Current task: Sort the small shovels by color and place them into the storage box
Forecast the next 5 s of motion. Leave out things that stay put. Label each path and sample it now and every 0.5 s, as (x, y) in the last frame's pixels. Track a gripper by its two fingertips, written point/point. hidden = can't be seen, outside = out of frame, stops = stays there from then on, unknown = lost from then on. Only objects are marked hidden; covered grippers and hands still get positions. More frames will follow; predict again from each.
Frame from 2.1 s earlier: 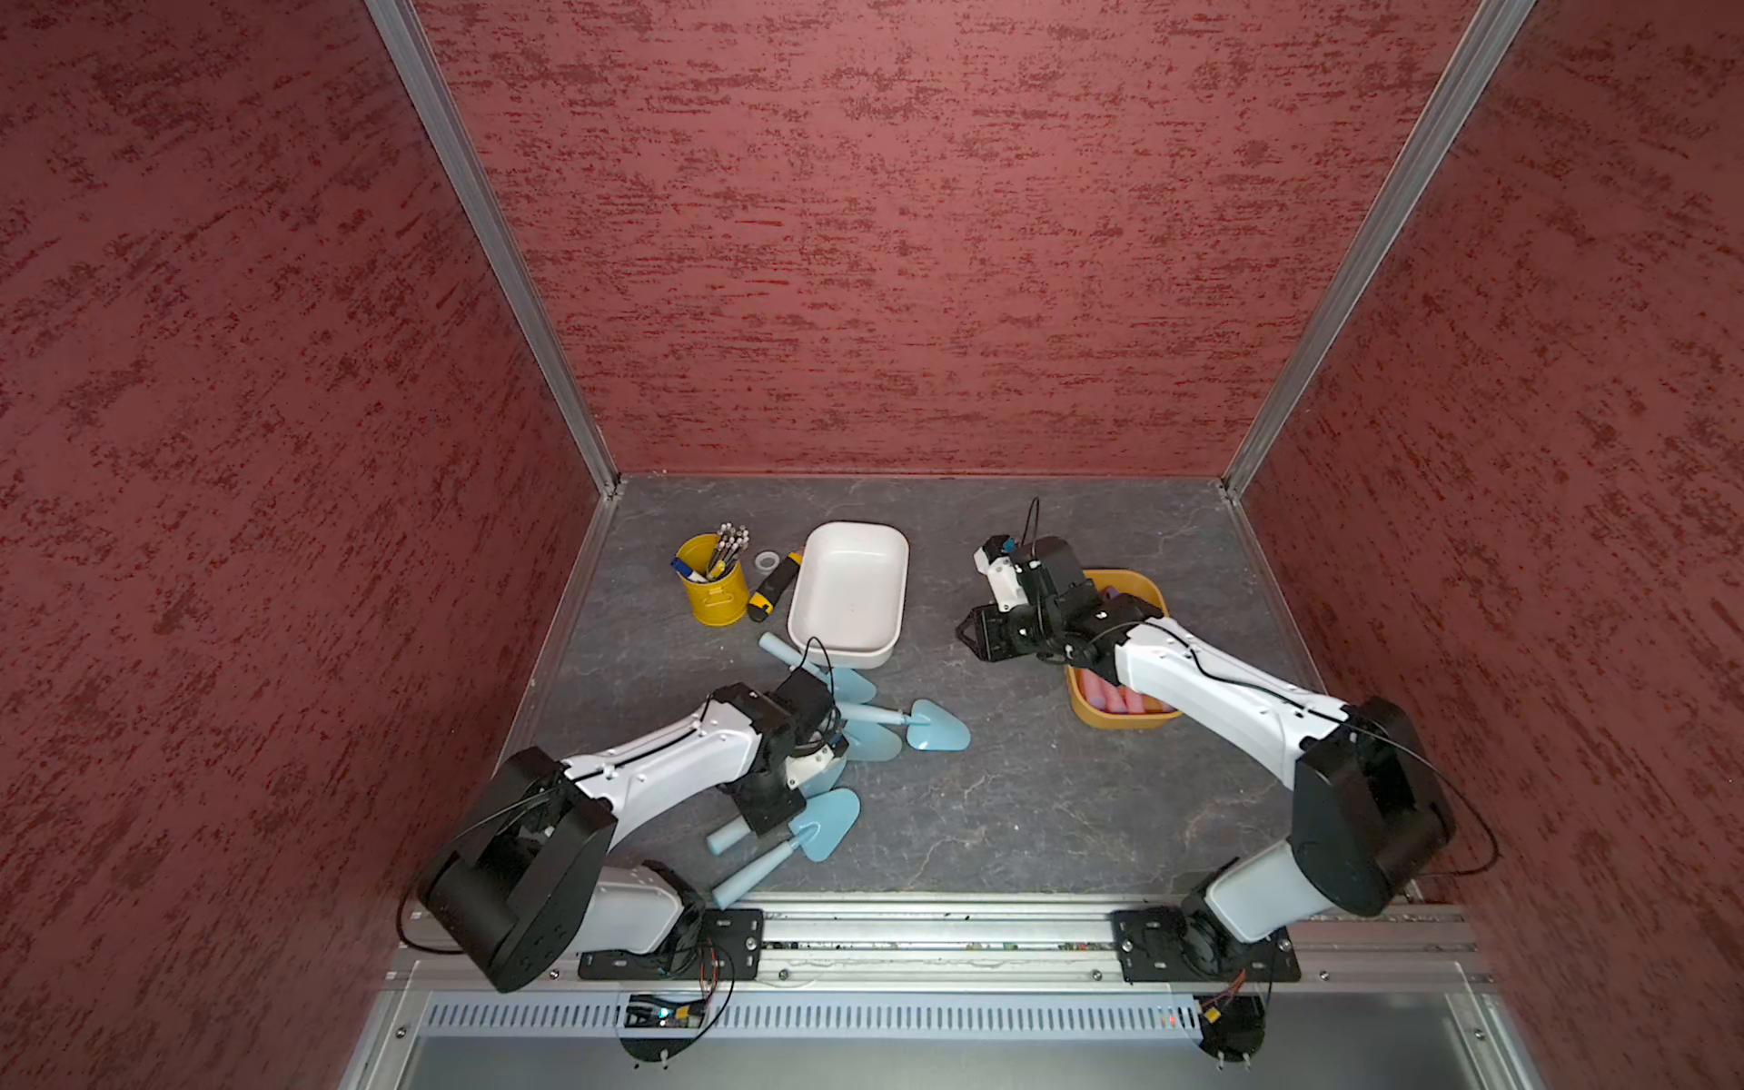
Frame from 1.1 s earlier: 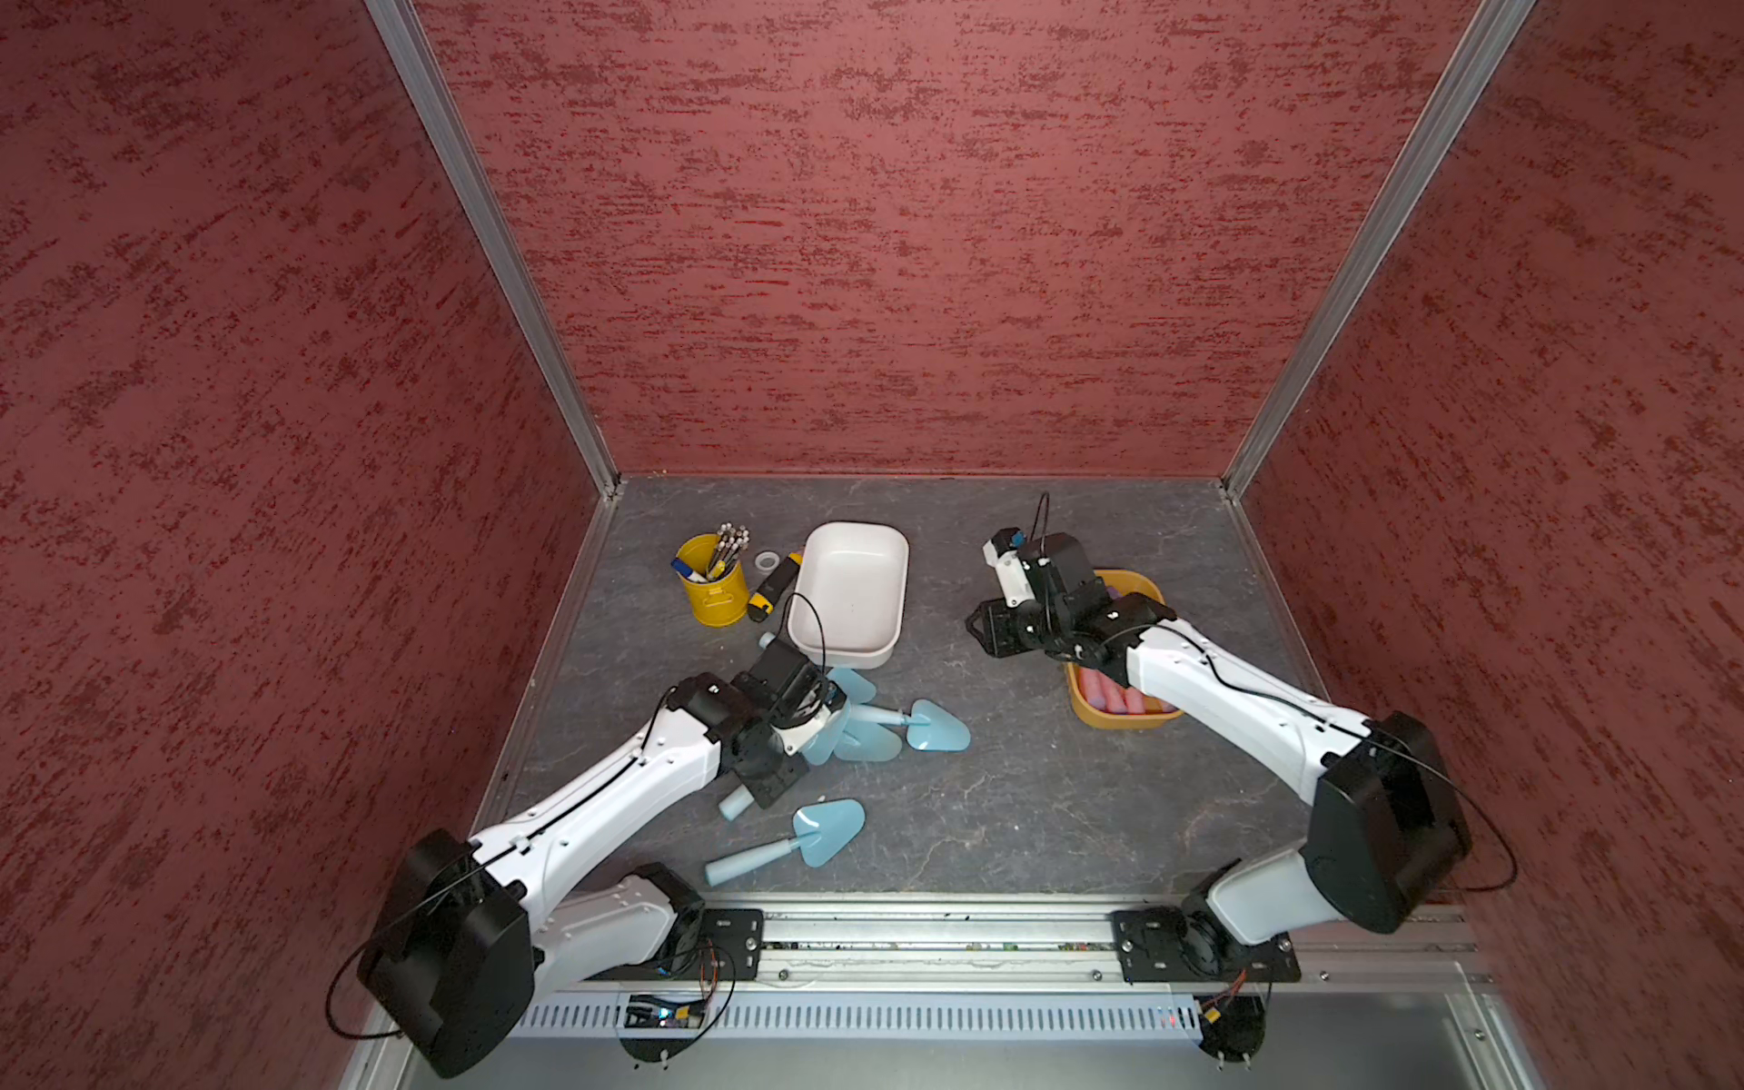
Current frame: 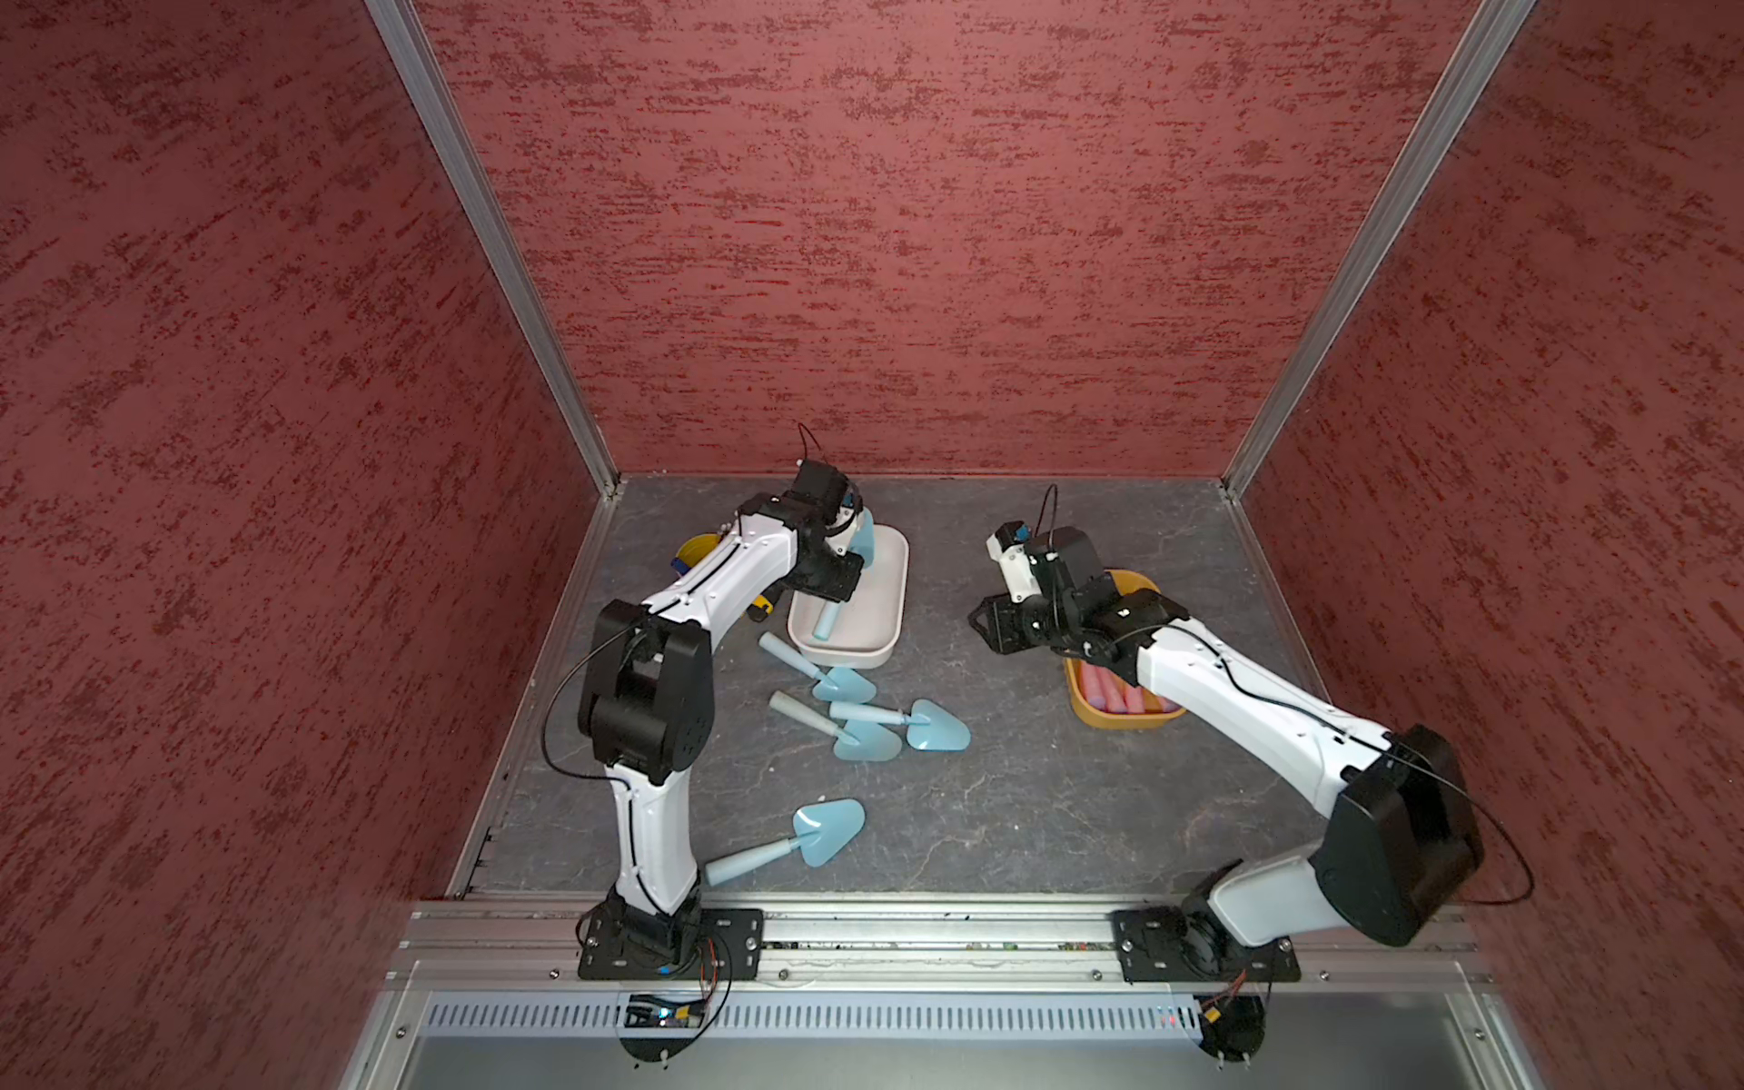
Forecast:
robot's left gripper: (835, 588)/(845, 591) (829, 595)/(839, 597) (822, 604)/(833, 607) (816, 601)/(828, 604) (814, 601)/(829, 604) (808, 601)/(829, 602) (805, 571)/(845, 574) (783, 581)/(841, 581) (804, 592)/(862, 593) (814, 576)/(871, 574) (825, 575)/(880, 567)
robot's right gripper: (970, 620)/(994, 614) (973, 616)/(997, 611) (974, 617)/(997, 611) (975, 618)/(998, 612) (975, 619)/(998, 613) (975, 620)/(999, 614) (971, 629)/(995, 623) (959, 622)/(983, 616) (957, 620)/(981, 614) (938, 609)/(965, 608) (922, 585)/(949, 591)

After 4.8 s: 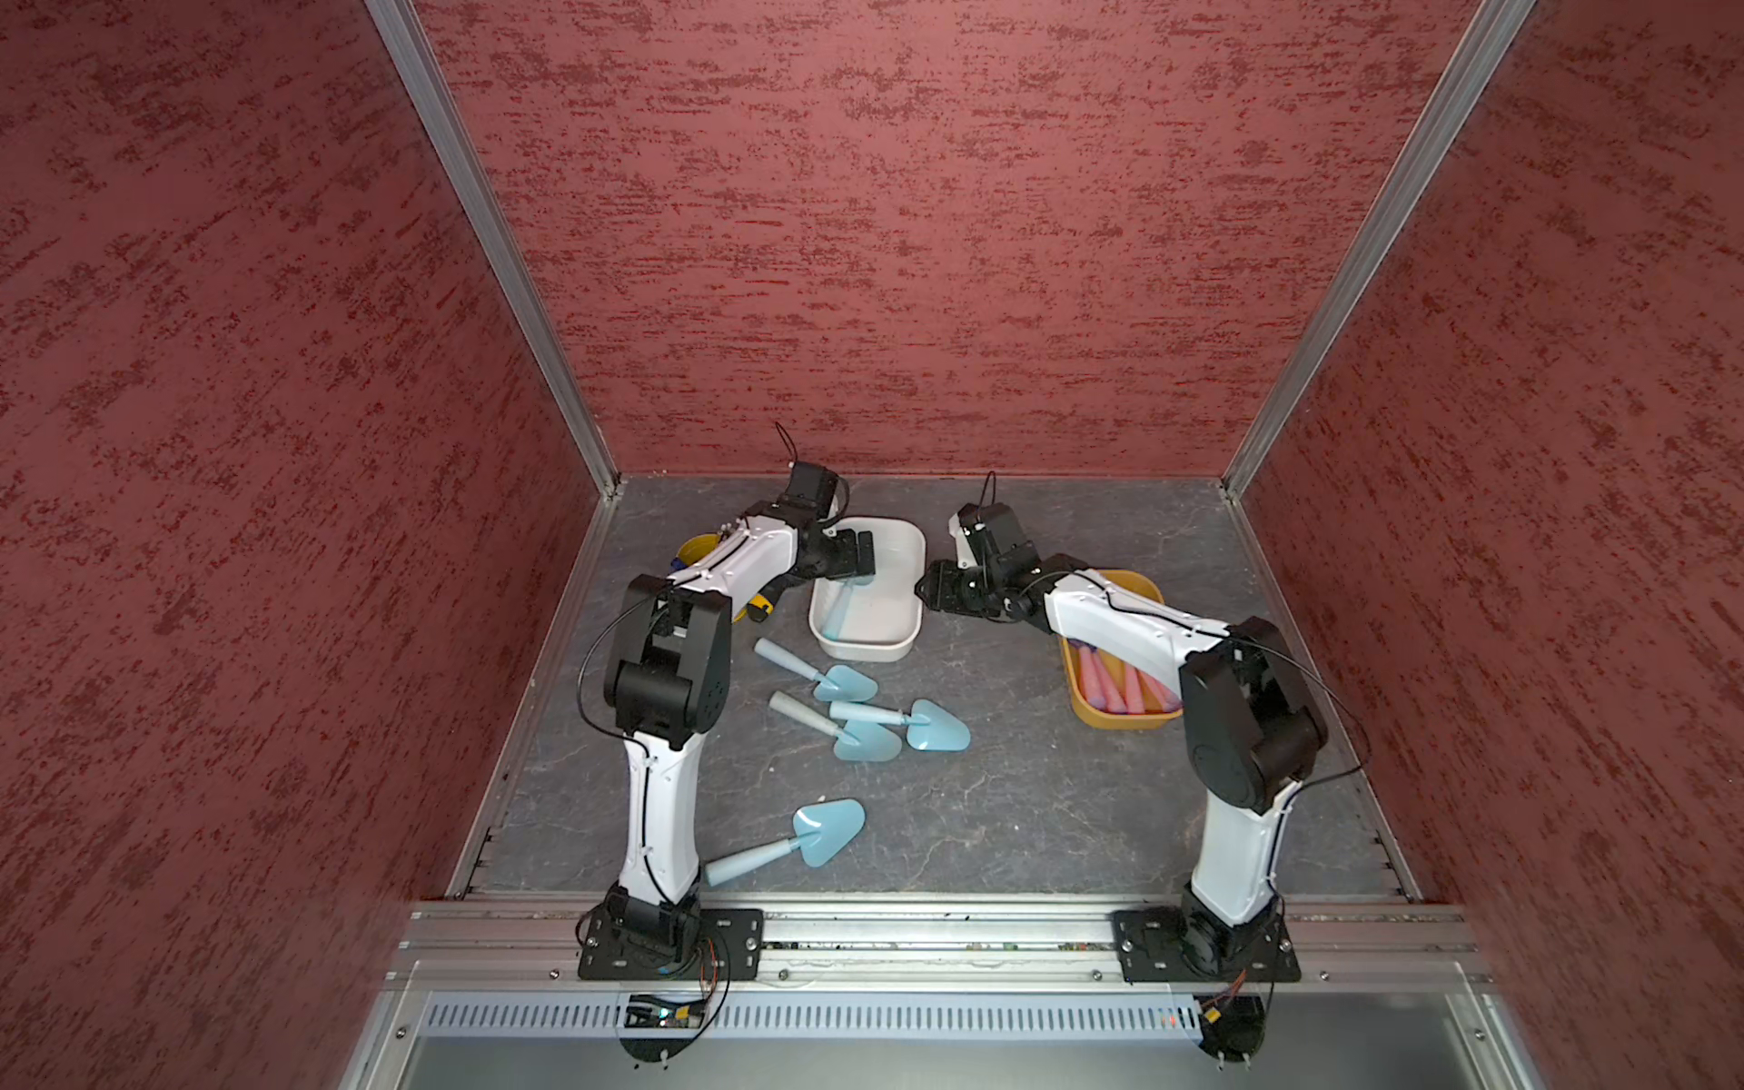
light blue shovel: (847, 589) (872, 591) (887, 594) stops
white storage box: (867, 589) (895, 591) (913, 594) stops
robot's left gripper: (816, 572)/(872, 564) (845, 581)/(900, 574) (859, 583)/(915, 582) (832, 581)/(885, 611) (802, 720)/(823, 778) (823, 727)/(814, 776) (831, 711)/(821, 743) (825, 710)/(817, 734) (821, 715)/(816, 729) (820, 722)/(814, 736) (816, 730)/(812, 745)
robot's right gripper: (920, 587)/(948, 592) (938, 582)/(964, 588) (963, 584)/(991, 588) (985, 586)/(1013, 587) (982, 591)/(1010, 591) (993, 610)/(1020, 609) (1006, 611)/(1034, 610) stops

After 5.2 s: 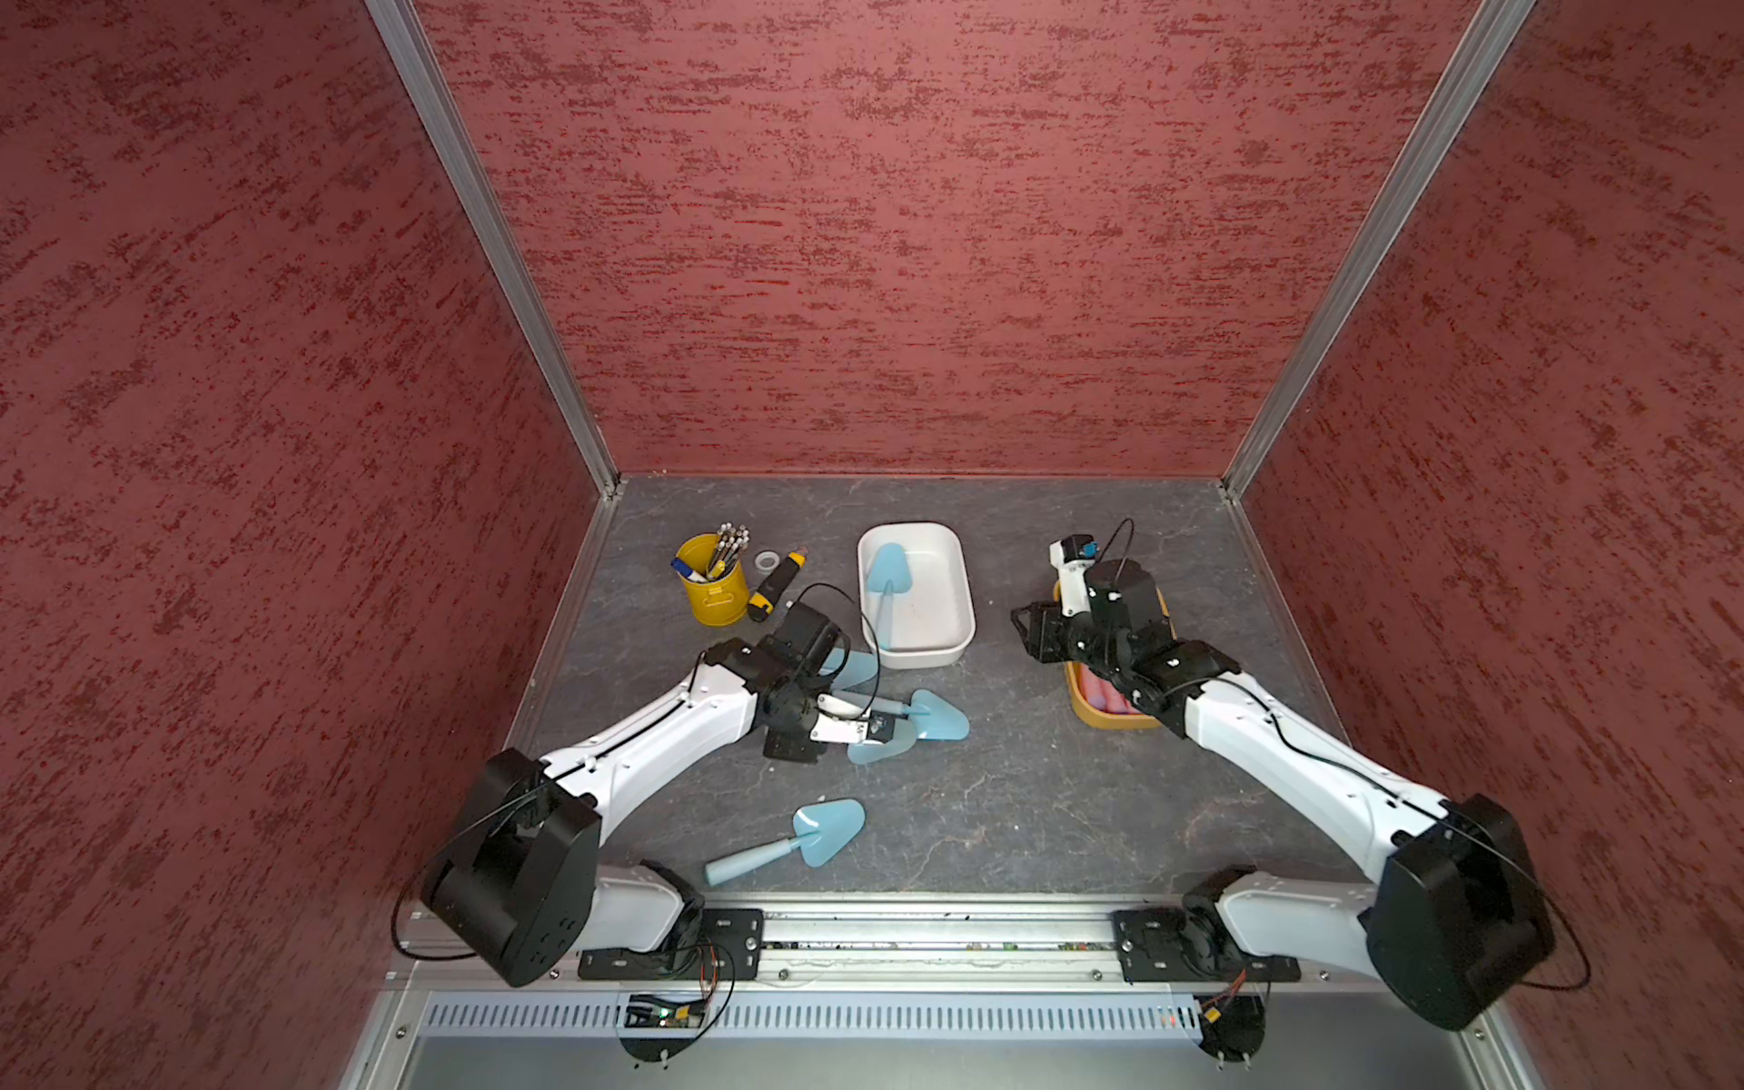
light blue shovel: (847, 738) (879, 688) (910, 637) (934, 595) stops
robot's left gripper: (825, 728)/(822, 744) (903, 642)/(910, 656) (940, 607)/(954, 612) (925, 612)/(939, 613) (923, 587)/(936, 586) (923, 596)/(937, 596) stops
robot's right gripper: (1013, 614)/(1041, 613) (1044, 598)/(1075, 600) (1057, 603)/(1090, 606) stops

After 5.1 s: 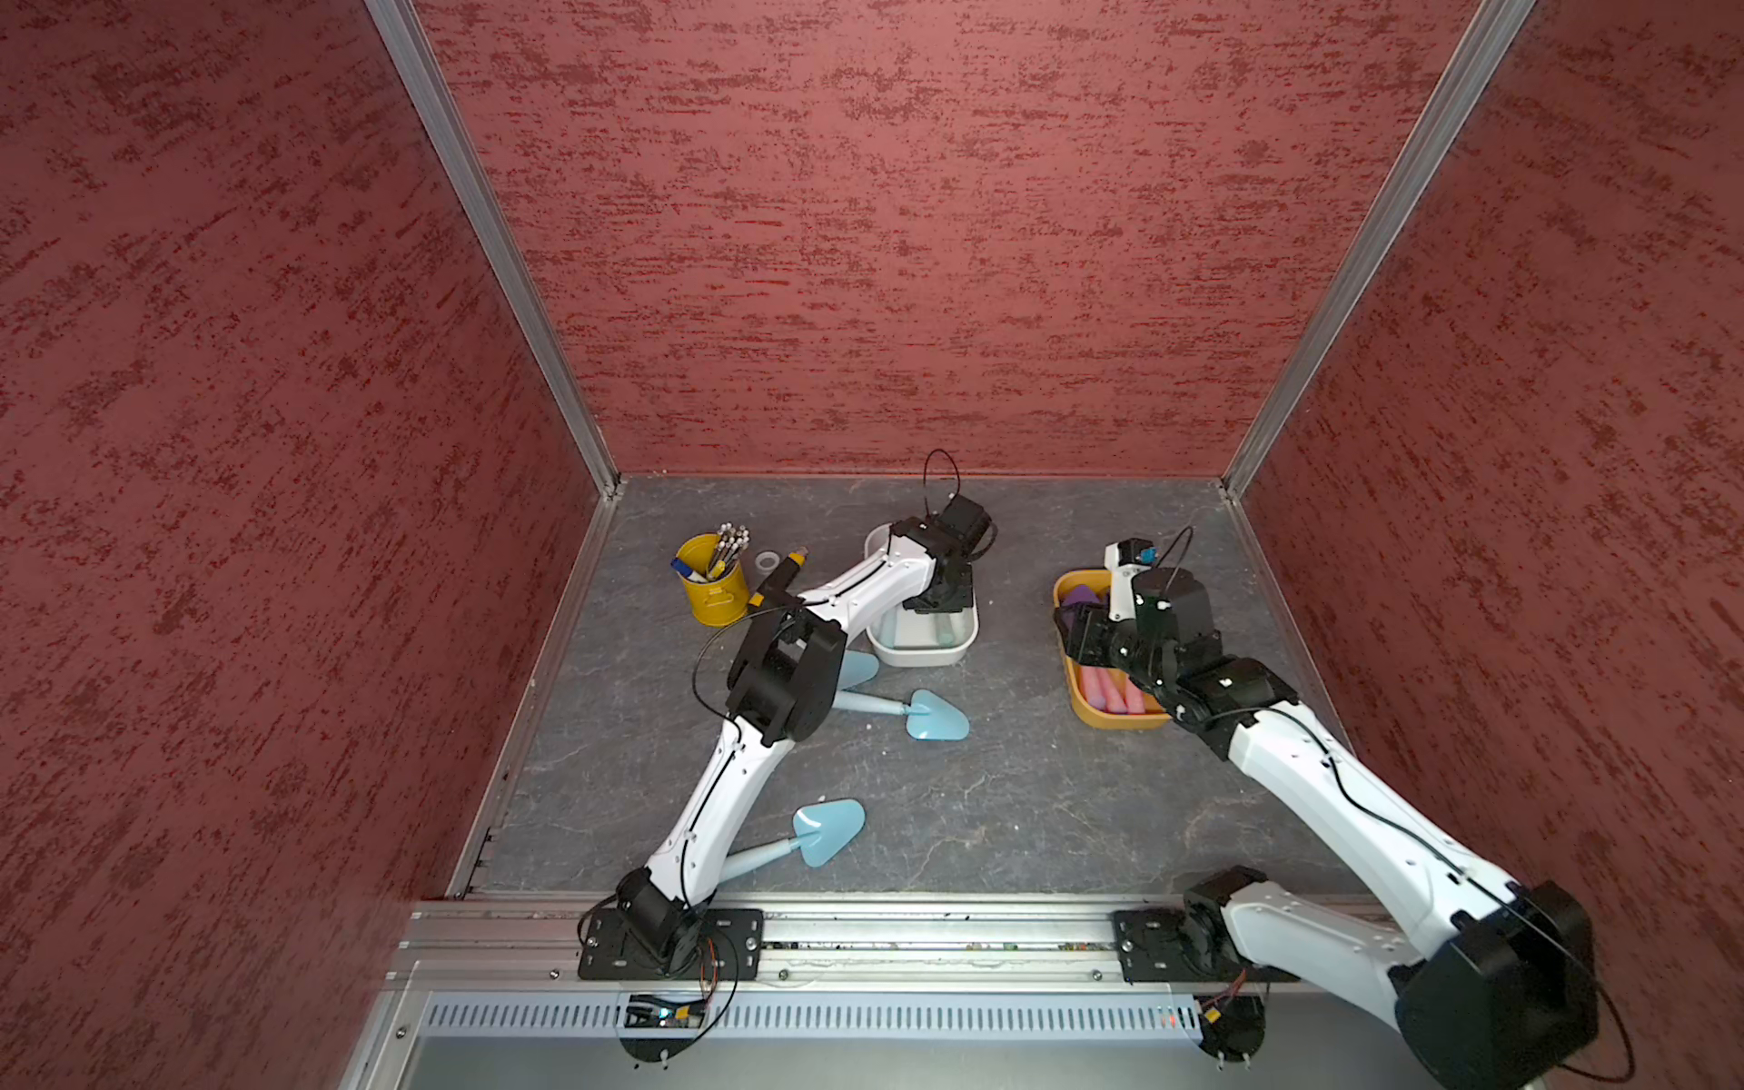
light blue shovel: (815, 662) (815, 662) (815, 662) (815, 662) (814, 665) (812, 668) (812, 668) (808, 673) (801, 681) (804, 657) (877, 605)
robot's left gripper: (933, 602)/(949, 601) (927, 591)/(954, 592) (880, 589)/(919, 597) (824, 636)/(855, 659) (806, 660)/(811, 698) (808, 662)/(804, 696) (802, 655)/(800, 683) (800, 657)/(799, 667) (790, 674)/(790, 685) (793, 664)/(798, 674) (867, 616)/(878, 621)
robot's right gripper: (1056, 613)/(1088, 617) (1043, 605)/(1075, 608) (996, 596)/(1025, 593) (959, 606)/(986, 598) (964, 615)/(992, 607) (975, 629)/(1002, 620) (953, 651)/(973, 635) (955, 655)/(975, 637) (959, 637)/(986, 615) (955, 620)/(984, 602) (963, 609)/(992, 596)

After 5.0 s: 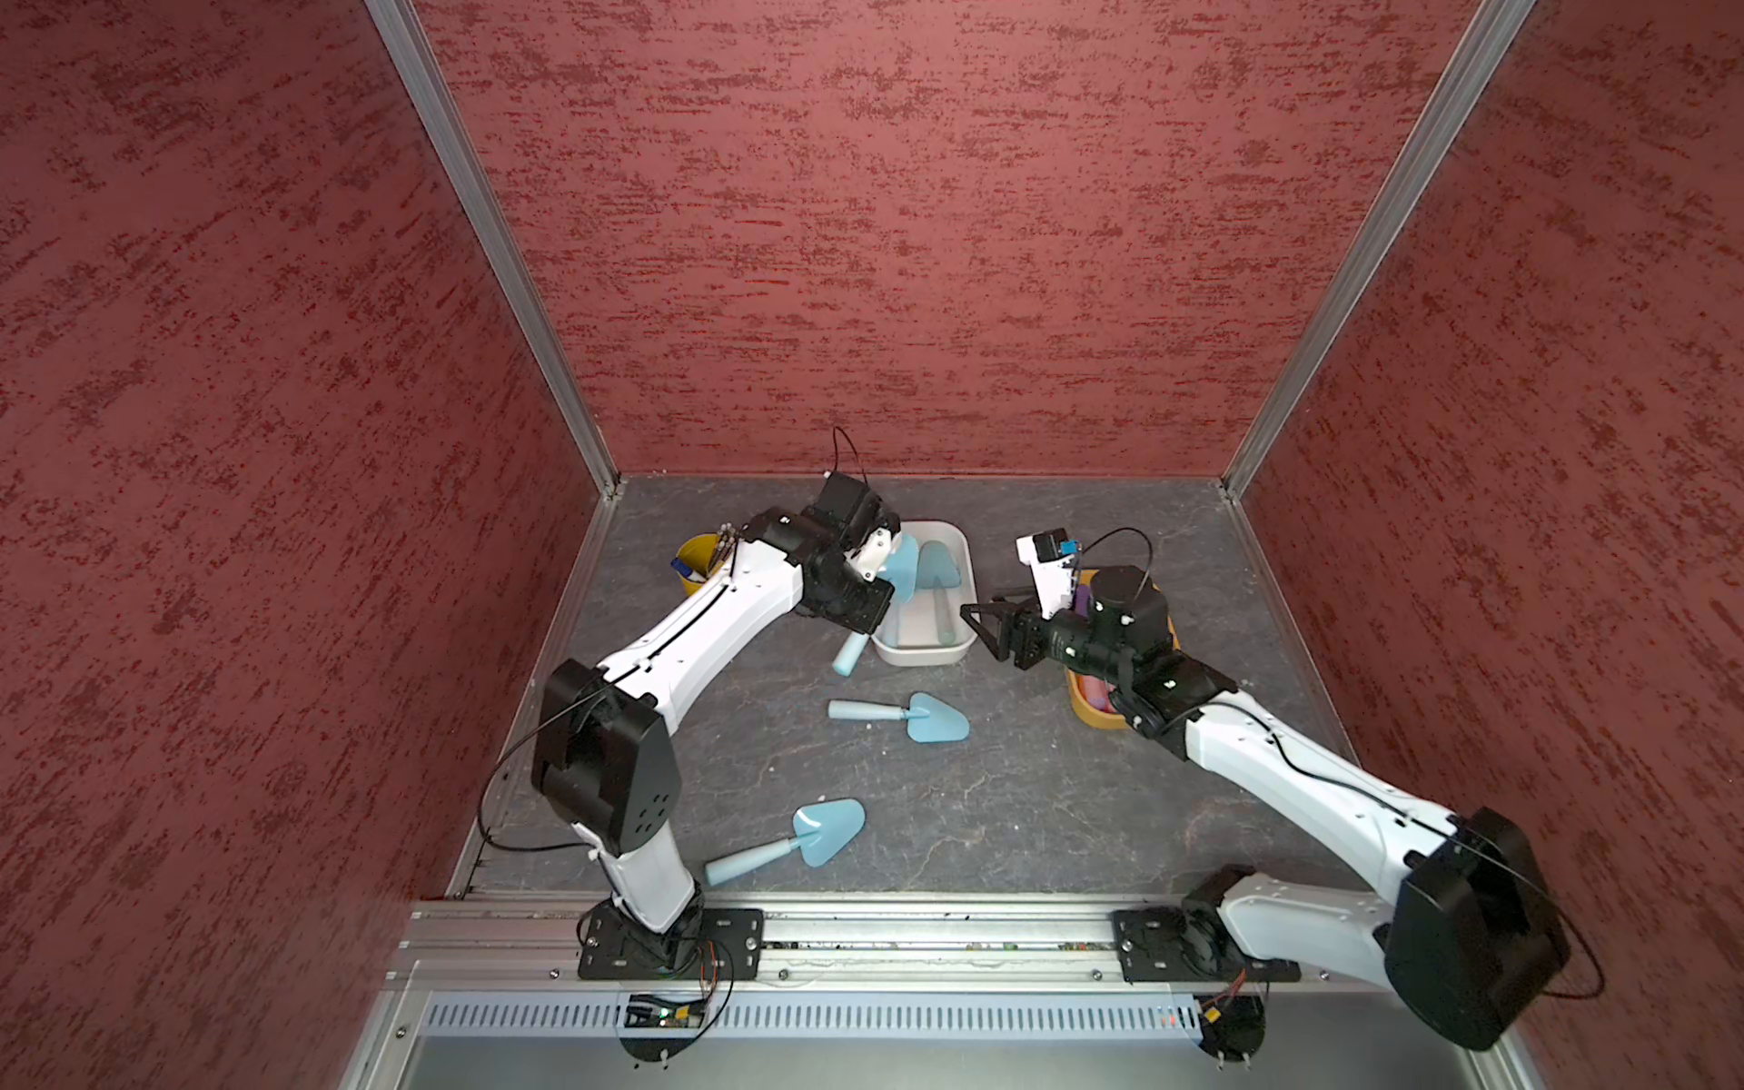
light blue shovel: (877, 605) (924, 591) (932, 591) (940, 591) stops
robot's left gripper: (867, 616)/(878, 621) (919, 601)/(930, 602) (933, 602)/(944, 600) (939, 597)/(950, 595) (944, 591)/(955, 588) (944, 598)/(954, 595) (943, 597)/(960, 592) (931, 597)/(963, 589) stops

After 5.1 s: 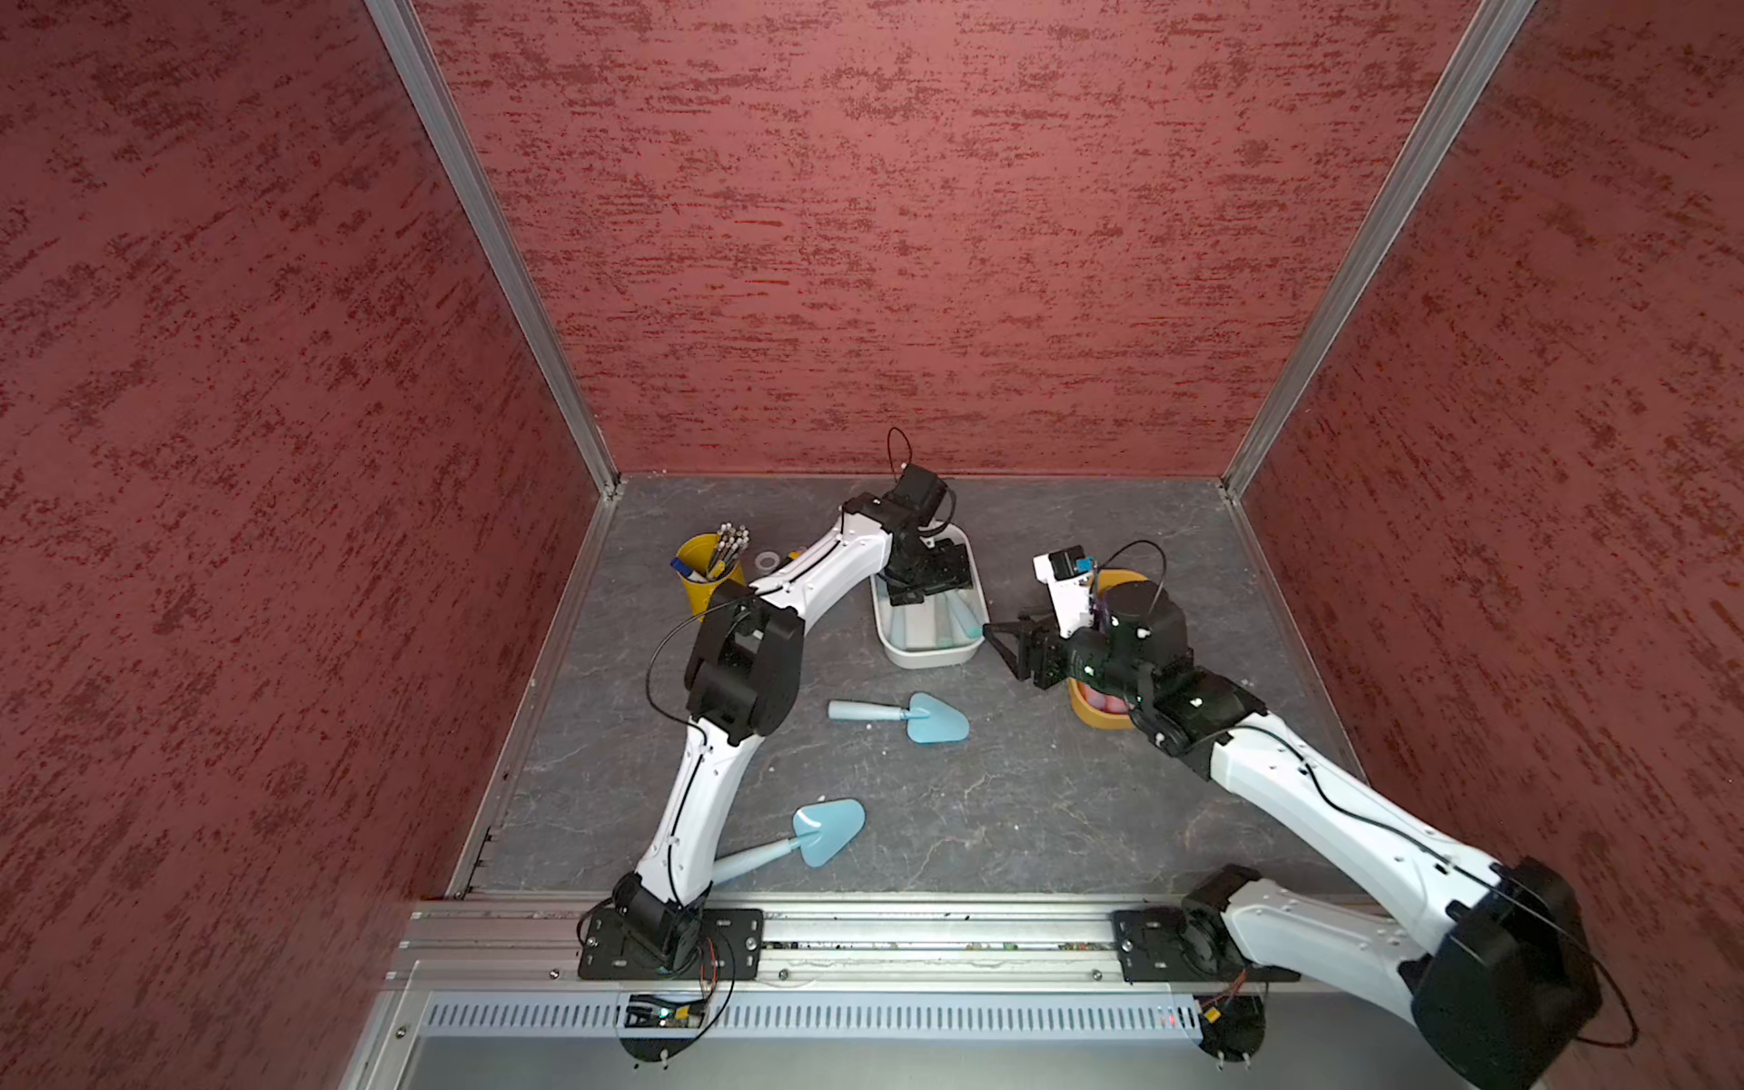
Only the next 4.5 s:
light blue shovel: (788, 842) (788, 842) (788, 842) (788, 842) (788, 842) (791, 845) (811, 835) (830, 825) (877, 806) (888, 799)
robot's left gripper: (924, 597)/(971, 584) (858, 602)/(911, 601) (762, 641)/(812, 637) (693, 648)/(745, 630) (649, 647)/(701, 619) (634, 651)/(684, 617) (637, 653)/(685, 619) (639, 657)/(687, 621) (643, 656)/(690, 620) (694, 648)/(743, 623)
robot's right gripper: (985, 629)/(1018, 615) (974, 613)/(1005, 606) (886, 688)/(917, 682) (802, 742)/(833, 729) (766, 842)/(781, 809) (757, 882)/(758, 842) (771, 874)/(768, 840) (824, 842)/(821, 824) (884, 814)/(877, 796) (869, 787)/(876, 748)

